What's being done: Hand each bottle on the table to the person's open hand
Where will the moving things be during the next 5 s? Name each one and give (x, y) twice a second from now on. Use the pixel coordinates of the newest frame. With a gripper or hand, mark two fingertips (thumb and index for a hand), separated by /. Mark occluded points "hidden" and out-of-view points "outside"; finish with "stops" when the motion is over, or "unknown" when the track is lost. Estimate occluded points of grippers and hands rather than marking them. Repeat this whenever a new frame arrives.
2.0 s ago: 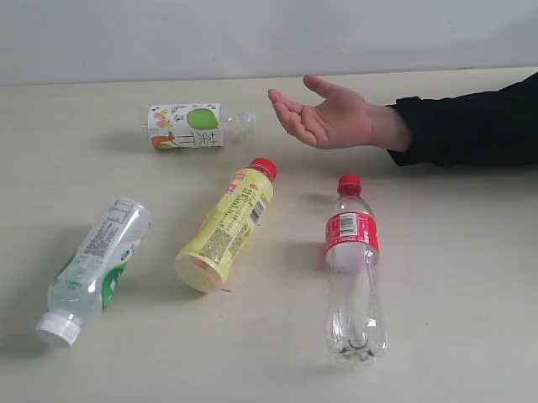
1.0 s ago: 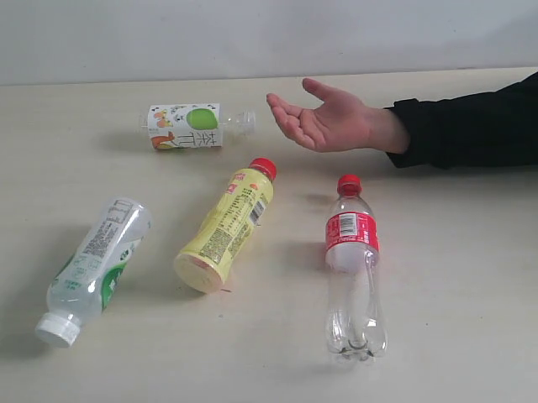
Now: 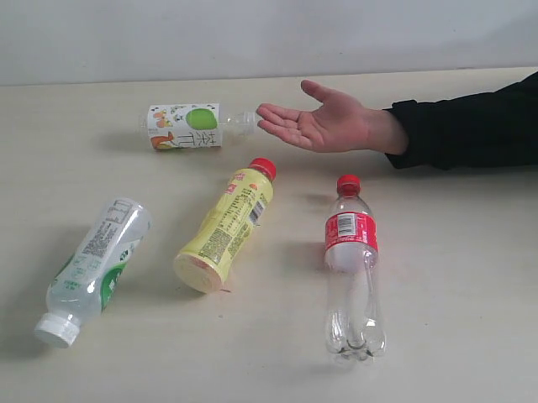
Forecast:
white-capped bottle with green label: (95, 268) (95, 268) (95, 268) (96, 269) (98, 271) (124, 229) (184, 127) (282, 79) (303, 95) (312, 108) (312, 111)
robot's left gripper: outside (40, 144)/(42, 144) (77, 220)/(150, 254) (84, 234)/(154, 268) (89, 251)/(155, 285) (101, 257)/(141, 278) (135, 157)/(183, 163) (325, 90)/(373, 71) (315, 101)/(352, 74) (318, 128)/(352, 102) (318, 128)/(353, 102)

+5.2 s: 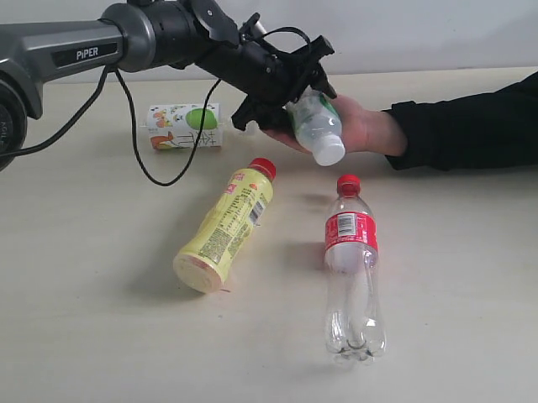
clear cola bottle with red label: (353, 269) (353, 269) (353, 269) (353, 269) (353, 269) (353, 269) (353, 269) (353, 269) (353, 269) (353, 265) (340, 199)
person's hand: (306, 86)/(261, 113) (311, 85)/(261, 112) (314, 89)/(268, 102) outside outside (332, 65)/(296, 86) (312, 76)/(274, 94) (293, 86)/(254, 102) stops
robot's left gripper: (314, 132)/(354, 103) (305, 135)/(359, 100) (257, 126)/(316, 109) (192, 134)/(245, 152) (239, 152)/(290, 169) (286, 205)/(334, 237) (306, 234)/(355, 268) (336, 219)/(405, 253) (337, 263)/(402, 291) (336, 278)/(394, 306) (347, 261)/(396, 292)

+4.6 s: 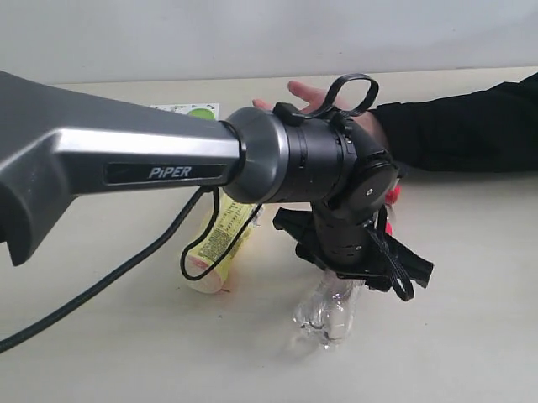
clear cola bottle with red label: (353, 264) (337, 183) (320, 102) (310, 86) (296, 98) (290, 90) (288, 84) (298, 97) (308, 102) (442, 102) hidden
person's hand: (290, 85)/(254, 102) (291, 85)/(251, 102) (292, 86)/(249, 102) (295, 86)/(249, 104) (303, 87)/(254, 108) (302, 87)/(253, 107) (300, 86)/(252, 105) (307, 86)/(256, 109) (316, 86)/(270, 98) (425, 65)/(398, 106) outside
robot's left gripper: (340, 279)/(391, 304) (353, 235)/(405, 267) (315, 95)/(369, 83) (315, 107)/(355, 75) (302, 125)/(337, 97) (300, 111)/(334, 82) (299, 107)/(334, 80) (294, 121)/(334, 93) (286, 120)/(344, 82) (268, 58)/(341, 42) (275, 39)/(293, 37)

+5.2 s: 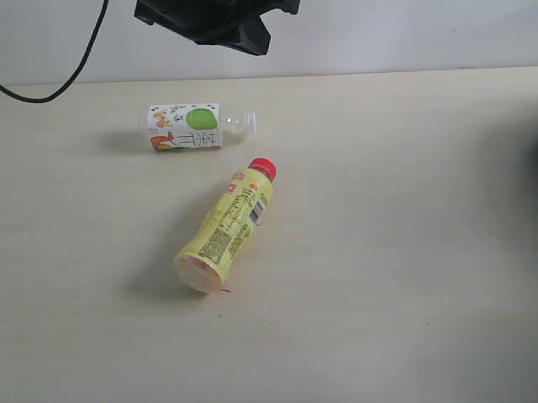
robot's left gripper: (275, 55)/(276, 55) (253, 78)/(253, 78) (232, 16)/(233, 16) outside (113, 135)/(114, 136) (119, 214)/(119, 214) (143, 137)/(172, 154) (208, 185)/(254, 212) (216, 208)/(258, 236) (214, 227)/(255, 255) (215, 233)/(250, 258)

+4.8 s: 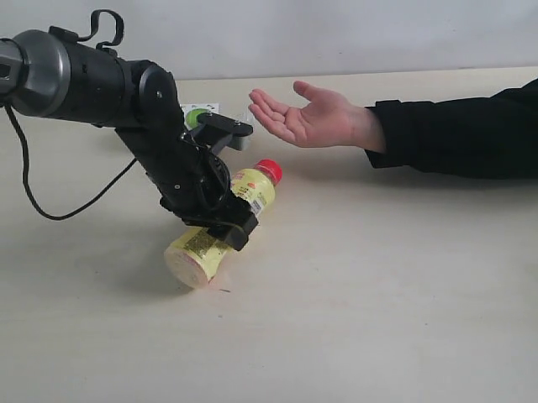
yellow bottle with red cap: (222, 224) (222, 207) (287, 118) (346, 47) (321, 82) (312, 101) (312, 110) (319, 108) hidden hidden hidden
person's hand: (295, 85)/(254, 90) (295, 86)/(254, 92) (295, 88)/(253, 97) (294, 89)/(253, 99) (296, 89)/(254, 101) (300, 90)/(257, 106) (304, 91)/(261, 110) (322, 90)/(277, 105) outside outside outside
robot's left gripper: (215, 234)/(250, 258) (215, 216)/(251, 240) (280, 143)/(329, 152) (355, 72)/(408, 36) (328, 109)/(366, 73) (320, 130)/(357, 99) (318, 136)/(363, 97) (321, 147)/(367, 102) (305, 126)/(350, 93) (261, 103)/(278, 95) (218, 77)/(231, 68)

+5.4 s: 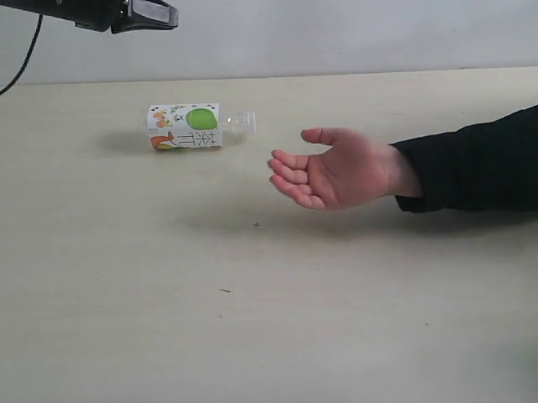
clear tea bottle with illustrated label: (195, 126) (195, 126) (195, 126) (195, 126) (196, 121) (200, 118) stops
person's hand: (303, 133)/(273, 153) (300, 134)/(267, 155) (298, 135)/(261, 157) (296, 136)/(256, 159) stops
robot's left gripper: (196, 30)/(198, 29) (144, 36)/(144, 37) (203, 75)/(206, 92) (205, 88)/(215, 143) (203, 102)/(210, 141) (205, 100)/(212, 138) (203, 99)/(212, 143) (205, 92)/(215, 140) (199, 98)/(212, 145) (201, 103)/(212, 142) (193, 98)/(207, 136)

